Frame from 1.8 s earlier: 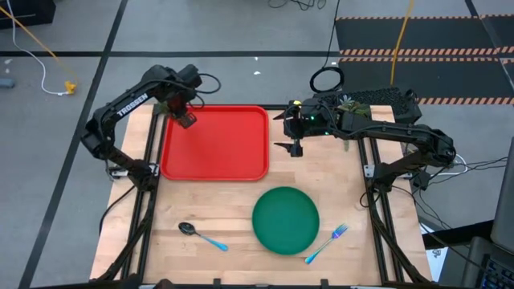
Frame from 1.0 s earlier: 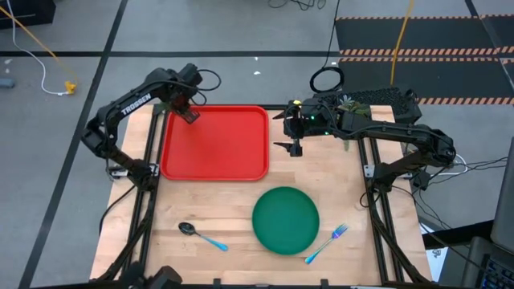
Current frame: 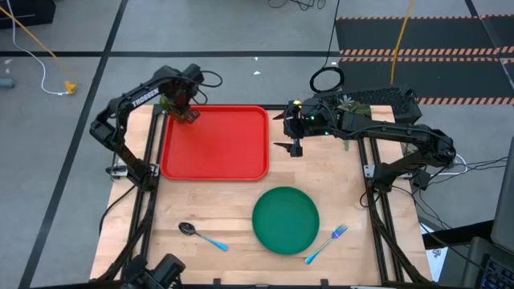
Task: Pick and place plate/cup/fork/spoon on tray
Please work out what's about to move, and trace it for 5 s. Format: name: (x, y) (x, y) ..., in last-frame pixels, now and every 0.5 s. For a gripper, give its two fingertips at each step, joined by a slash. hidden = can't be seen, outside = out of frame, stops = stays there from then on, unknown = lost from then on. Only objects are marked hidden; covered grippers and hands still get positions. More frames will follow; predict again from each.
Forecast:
robot's left gripper: (178, 109)/(179, 110) (179, 109)/(180, 110) (178, 107)/(181, 111) (176, 106)/(180, 110) (174, 106)/(179, 111) (200, 127)/(203, 132) (219, 159)/(220, 165) (222, 184)/(222, 191) (228, 186)/(228, 193) (235, 175)/(235, 183) (232, 179)/(233, 186)
robot's right gripper: (273, 142)/(273, 119) (273, 142)/(273, 119) (273, 142)/(273, 119) (273, 142)/(273, 119) (273, 142)/(273, 119) (274, 163)/(275, 142) (271, 197)/(273, 173) (267, 238)/(270, 213) (268, 261)/(270, 240) (286, 266)/(288, 247) (294, 262)/(294, 243)

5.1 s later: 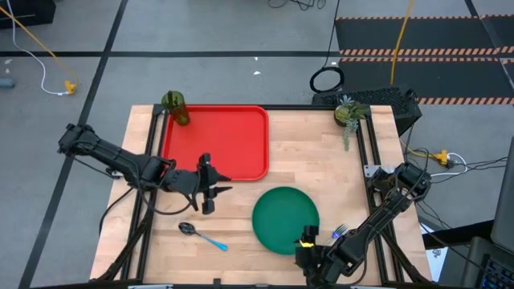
green round plate: (286, 221) (287, 222) (288, 223) (290, 226) (292, 221) (286, 205) (275, 181) (261, 156) (247, 131) (226, 132) (216, 137)
robot's left gripper: (232, 181)/(233, 188) (234, 195)/(235, 202) (237, 199)/(238, 206) (236, 199)/(237, 206) (233, 197)/(234, 204) (230, 190)/(232, 197) (225, 179)/(227, 186) (222, 173)/(225, 180) (221, 168)/(224, 174) (222, 166)/(225, 172) (223, 163)/(226, 170)
robot's right gripper: (295, 262)/(294, 243) (300, 259)/(298, 251) (301, 256)/(301, 256) (302, 258)/(302, 258) (307, 254)/(307, 254) (303, 237)/(303, 237) (293, 212)/(293, 212) (280, 188)/(280, 188) (262, 162)/(262, 162) (242, 158)/(242, 158) (230, 163)/(230, 163)

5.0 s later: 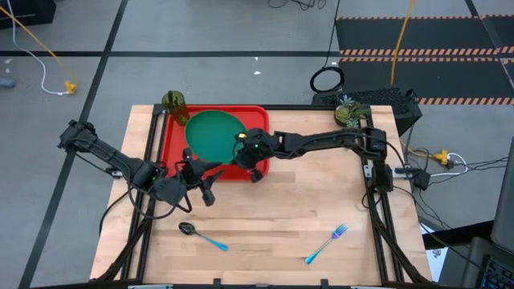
robot's right gripper: (230, 163)/(230, 163) (227, 167)/(227, 167) (225, 166)/(225, 166) (223, 166)/(223, 164) (223, 164)/(222, 162) (236, 157)/(236, 154) (243, 156)/(243, 154) (244, 156)/(244, 154) (247, 158)/(247, 157) (242, 154)/(242, 154) (244, 145)/(244, 145)

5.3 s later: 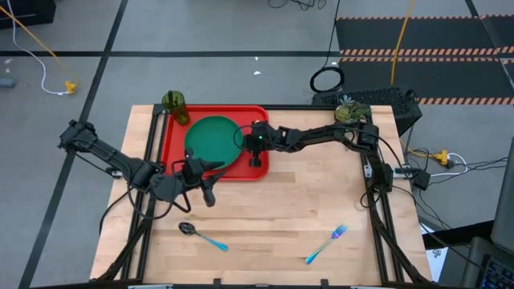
robot's right gripper: (241, 145)/(241, 145) (241, 143)/(241, 143) (241, 142)/(241, 142) (238, 143)/(238, 143) (253, 153)/(253, 153) (285, 186)/(285, 186) (316, 215)/(316, 215) (329, 241)/(327, 236) (329, 246)/(326, 239) stops

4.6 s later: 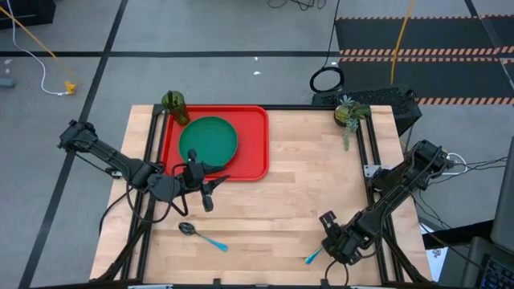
iridescent metal fork: (327, 244) (327, 244) (327, 244) (324, 242) (308, 224) (295, 194) (289, 174) (295, 167) (296, 165) (292, 165) (290, 165)
robot's left gripper: (228, 168)/(231, 175) (228, 168)/(231, 175) (228, 168)/(231, 175) (228, 168)/(231, 175) (230, 170)/(232, 177) (234, 164)/(237, 170) (247, 168)/(249, 175) (244, 161)/(246, 168) (244, 159)/(248, 170) (247, 160)/(252, 173) (255, 162)/(260, 175)
robot's right gripper: (330, 244)/(328, 240) (330, 243)/(328, 240) (329, 243)/(328, 240) (326, 240)/(326, 240) (309, 219)/(309, 219) (286, 187)/(286, 187) (295, 166)/(295, 166) (301, 161)/(301, 161) (299, 162)/(300, 162) (296, 162)/(296, 162) (294, 162)/(294, 162)

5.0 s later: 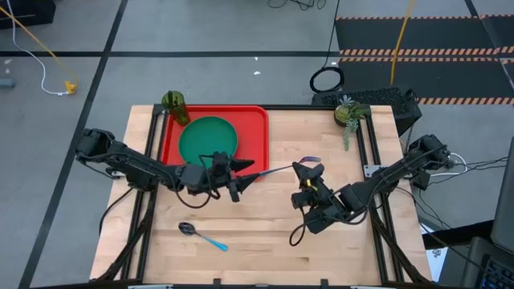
iridescent metal fork: (290, 165) (289, 164) (288, 164) (288, 164) (287, 164) (286, 164) (285, 164) (279, 162) (272, 158) (264, 154) (273, 157)
robot's left gripper: (255, 162)/(260, 175) (257, 164)/(262, 177) (258, 163)/(263, 175) (259, 165)/(262, 173) (259, 166)/(261, 172) (260, 169)/(260, 169) (261, 170)/(261, 170) (258, 169)/(258, 169) (244, 161)/(244, 161) (236, 162)/(236, 162) (244, 167)/(245, 167)
robot's right gripper: (294, 162)/(294, 162) (294, 160)/(294, 160) (292, 161)/(292, 161) (291, 160)/(291, 160) (290, 162)/(290, 161) (290, 162)/(290, 162) (288, 164)/(288, 162) (288, 172)/(290, 165) (295, 177)/(299, 167) (288, 183)/(292, 172) (291, 176)/(293, 166)

